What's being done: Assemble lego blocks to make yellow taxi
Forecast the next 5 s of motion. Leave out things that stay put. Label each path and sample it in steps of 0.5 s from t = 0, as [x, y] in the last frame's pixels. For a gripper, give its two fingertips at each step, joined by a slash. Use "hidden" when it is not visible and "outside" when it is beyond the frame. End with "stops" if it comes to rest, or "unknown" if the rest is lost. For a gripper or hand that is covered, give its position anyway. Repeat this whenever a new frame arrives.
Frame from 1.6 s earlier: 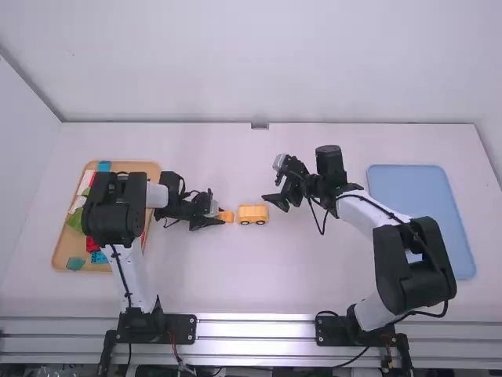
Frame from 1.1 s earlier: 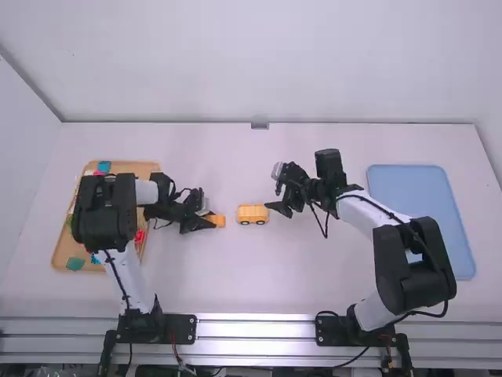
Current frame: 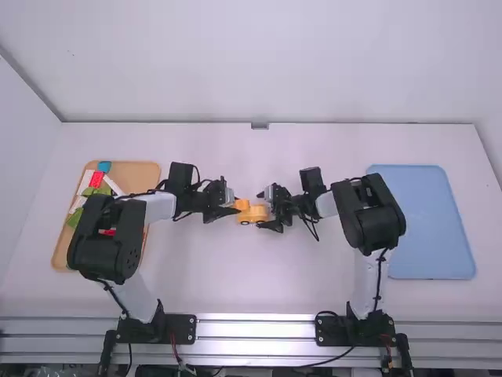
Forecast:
small yellow lego brick: [241, 205] [243, 205] [245, 204] [248, 206] [254, 208] stops
robot's left gripper: [239, 201]/[240, 210] [242, 201]/[242, 209] [245, 201]/[245, 209] [246, 202]/[246, 210] [254, 204]/[255, 213] [253, 203]/[253, 211] [253, 205]/[253, 213] [252, 209]/[253, 217] [254, 209]/[254, 217] stops
robot's right gripper: [257, 224]/[257, 196] [255, 224]/[255, 198] [252, 226]/[251, 199] [253, 223]/[253, 200] [251, 222]/[251, 205] stops

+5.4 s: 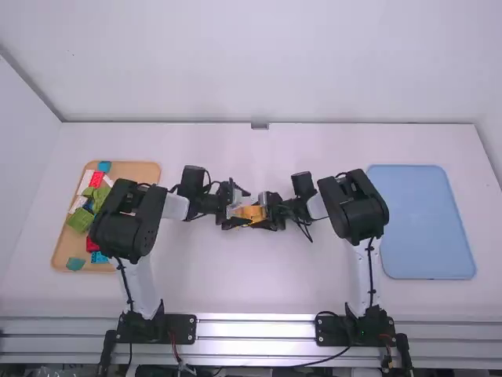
yellow lego car base with wheels: [253, 217] [267, 202] [322, 195] [378, 189] [411, 187] [409, 192] [408, 197] stops
small yellow lego brick: [252, 212] [266, 197] [324, 190] [381, 184] [415, 182] [415, 188] [414, 194] stops
robot's left gripper: [251, 195]/[252, 220] [225, 183]/[231, 210] [212, 186]/[222, 210] [211, 185]/[222, 209] [211, 185]/[222, 210] [204, 185]/[220, 203] [184, 170]/[207, 190] [168, 161]/[197, 184] [161, 176]/[185, 187] [156, 209]/[168, 210] [160, 215]/[163, 215]
robot's right gripper: [251, 224]/[250, 208] [264, 210]/[266, 196] [321, 182]/[331, 170] [398, 172]/[417, 170] [402, 190]/[421, 194] [399, 193]/[433, 199] [343, 166]/[377, 158] [296, 163]/[322, 143] [339, 152]/[364, 143] [352, 178]/[366, 177] [354, 210]/[356, 210]

